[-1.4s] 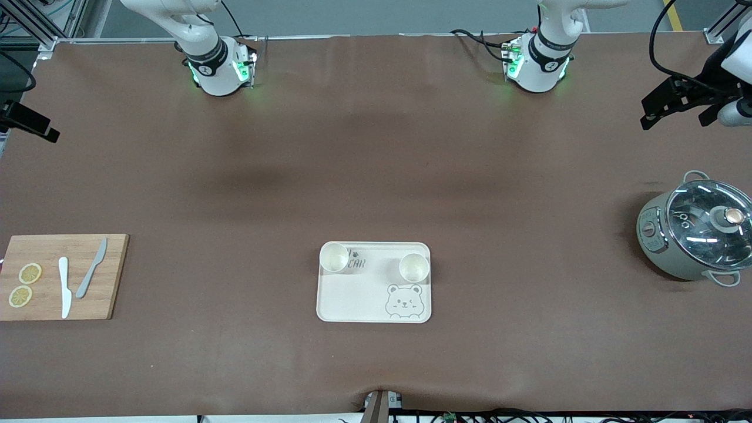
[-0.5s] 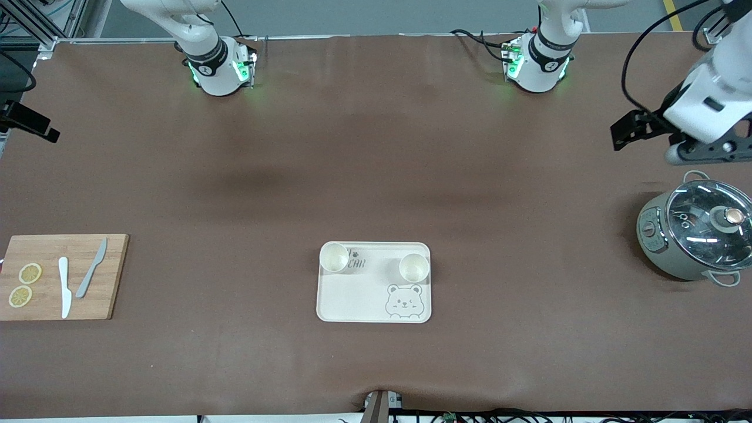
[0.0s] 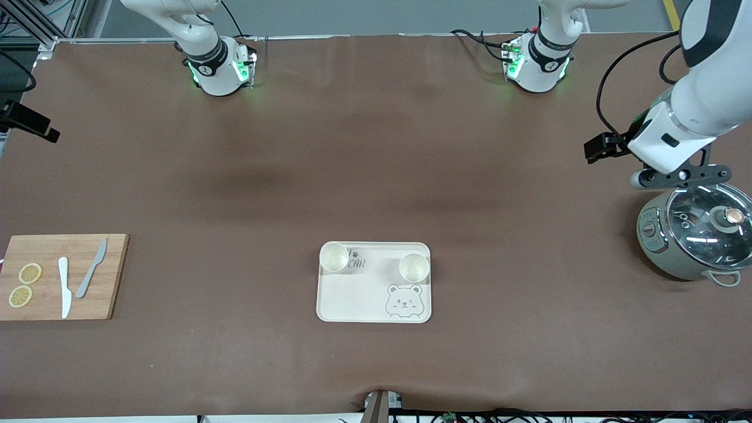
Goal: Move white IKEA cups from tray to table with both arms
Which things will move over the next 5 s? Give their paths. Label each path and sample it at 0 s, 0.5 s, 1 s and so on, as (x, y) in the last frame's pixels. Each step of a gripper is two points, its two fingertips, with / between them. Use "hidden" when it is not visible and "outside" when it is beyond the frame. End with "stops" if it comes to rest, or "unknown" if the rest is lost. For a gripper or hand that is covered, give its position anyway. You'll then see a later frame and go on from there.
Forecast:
white cup: (414, 267) (414, 267) (414, 267) (414, 267) (414, 267) (414, 267) (414, 267) (415, 266) (423, 270) (453, 275) (506, 258)
robot's left gripper: (590, 160)/(637, 157) (545, 183)/(586, 182) (478, 196)/(516, 193) (433, 224)/(466, 215) (428, 249)/(457, 237) (423, 262)/(447, 252) (421, 268)/(440, 260) (423, 263)/(429, 260) (427, 268)/(428, 268) (462, 275)/(463, 275) (516, 256)/(517, 255)
robot's right gripper: (10, 129)/(56, 138) (16, 135)/(61, 144) (15, 135)/(60, 145) (14, 135)/(59, 144) (14, 135)/(59, 145) (29, 148)/(73, 157) (46, 172)/(90, 181) (64, 195)/(105, 204) (121, 225)/(155, 232) (214, 235)/(246, 247) (274, 243)/(303, 257)

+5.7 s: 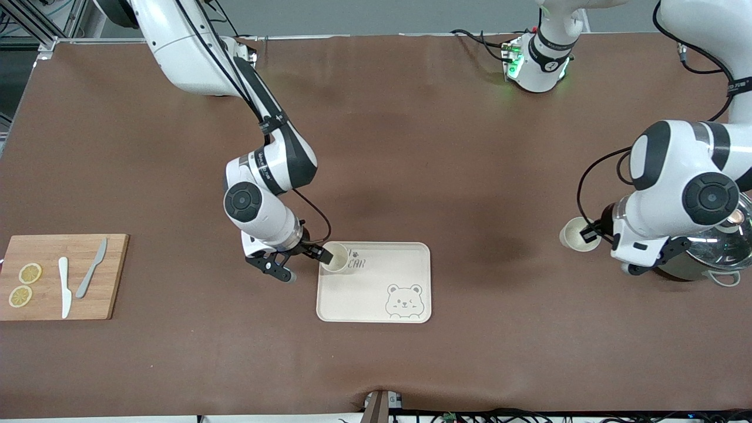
white cup: (335, 257) (335, 258) (336, 260) (294, 250) (251, 240) (211, 226) (180, 201) (166, 190) stops
white cup: (579, 235) (580, 232) (582, 229) (571, 233) (559, 238) (551, 241) stops
robot's left gripper: (590, 229)/(592, 228) (602, 224)/(603, 223) (591, 225)/(592, 224) (564, 233)/(565, 232) (558, 237)/(563, 234) (563, 239)/(586, 225) (590, 235)/(622, 220) (612, 236)/(650, 225) (636, 231)/(678, 223) (666, 208)/(711, 199) (686, 192)/(732, 181)
robot's right gripper: (298, 247)/(326, 260) (310, 249)/(331, 259) (326, 256)/(327, 257) (309, 252)/(310, 252) (243, 248)/(244, 249) (199, 220)/(200, 220) (166, 198)/(167, 198) (154, 189)/(155, 190) (154, 188)/(154, 188) (157, 191)/(158, 191) (148, 189)/(170, 191)

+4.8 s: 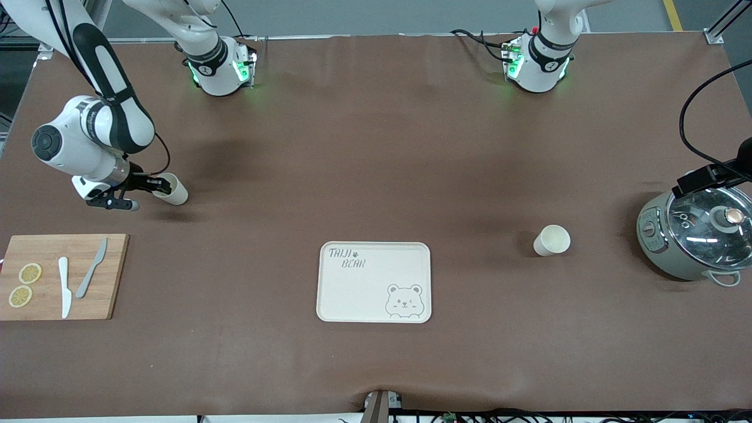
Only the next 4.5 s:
robot's left gripper: (678, 194)/(723, 184) (689, 189)/(735, 178) (700, 178)/(749, 167) (704, 157)/outside (677, 155)/(729, 146) (658, 134)/(711, 127) stops
robot's right gripper: (152, 190)/(168, 191) (145, 188)/(172, 190) (135, 183)/(163, 185) (51, 191)/(88, 191) outside/(49, 168) (6, 145)/(52, 147) outside/(43, 129) outside/(37, 142) outside/(44, 139) outside/(44, 139)

